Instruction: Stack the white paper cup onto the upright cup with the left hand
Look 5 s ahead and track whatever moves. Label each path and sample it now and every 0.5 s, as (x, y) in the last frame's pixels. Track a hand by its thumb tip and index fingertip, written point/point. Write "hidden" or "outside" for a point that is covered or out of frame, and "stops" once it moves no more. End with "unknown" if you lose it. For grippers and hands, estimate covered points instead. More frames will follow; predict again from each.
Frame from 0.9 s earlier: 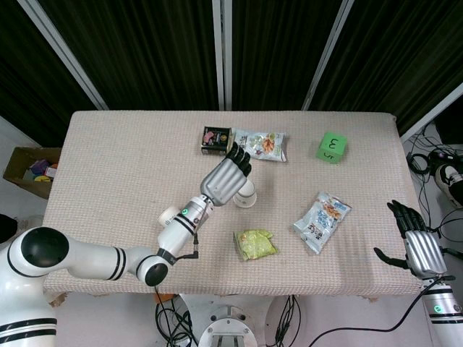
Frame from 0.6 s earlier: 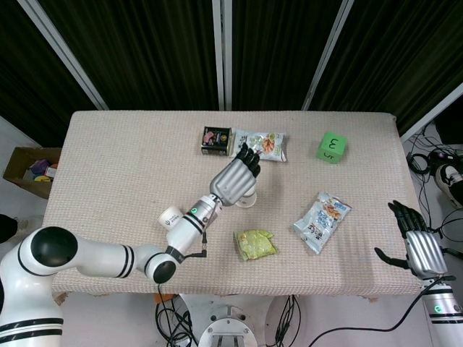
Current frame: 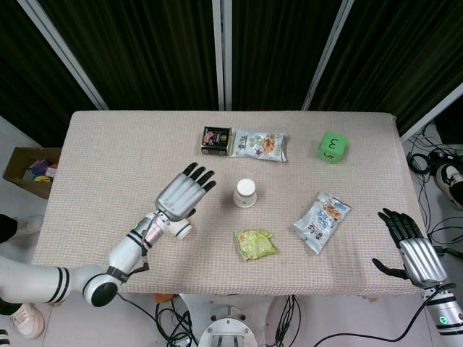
white paper cup: (176, 223) (176, 223) (181, 221) (193, 208) (217, 188) (247, 179) (249, 180) (248, 184) (245, 188) stops
left robot hand: (195, 210)/(215, 183) (185, 234)/(205, 209) (181, 231)/(197, 212) (194, 220)/(205, 199) (220, 201)/(225, 177) (251, 189)/(252, 166) (254, 189)/(254, 167) (251, 192)/(251, 171) (233, 194)/(236, 165) (164, 190)/(166, 157) (97, 184)/(95, 152)
right robot hand: (373, 260)/(378, 213) (374, 259)/(382, 213) (373, 258)/(382, 213) (375, 258)/(384, 212) (377, 258)/(388, 212) (378, 258)/(389, 213) (379, 258)/(390, 212) (379, 258)/(390, 212) (380, 258)/(391, 212) (380, 252)/(390, 206) (378, 247)/(388, 200)

